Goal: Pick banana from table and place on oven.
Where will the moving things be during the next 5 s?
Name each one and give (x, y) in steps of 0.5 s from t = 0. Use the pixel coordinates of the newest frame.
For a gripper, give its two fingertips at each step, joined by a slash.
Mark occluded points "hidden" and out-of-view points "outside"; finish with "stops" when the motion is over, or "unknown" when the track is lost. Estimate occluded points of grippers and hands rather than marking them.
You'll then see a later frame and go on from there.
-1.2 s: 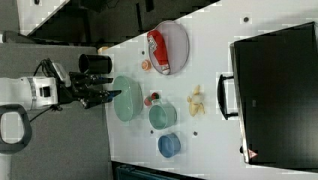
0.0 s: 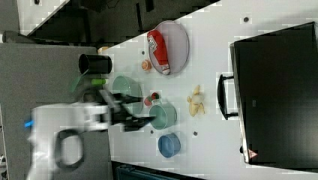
plush peeled banana: (196, 102) (196, 102) (196, 102) (195, 99) (185, 98) (161, 101) (133, 100) (130, 99) (175, 106) (233, 115) (266, 121)
black robot gripper: (143, 99)/(156, 118) (166, 96)/(178, 113) (181, 90)/(194, 105) (186, 93)/(196, 103) (181, 100)/(189, 105) (157, 103)/(165, 108) (129, 104)/(139, 110) (125, 102)/(136, 108) (168, 108)/(179, 115) (223, 117)/(234, 123) (230, 115)/(243, 125)

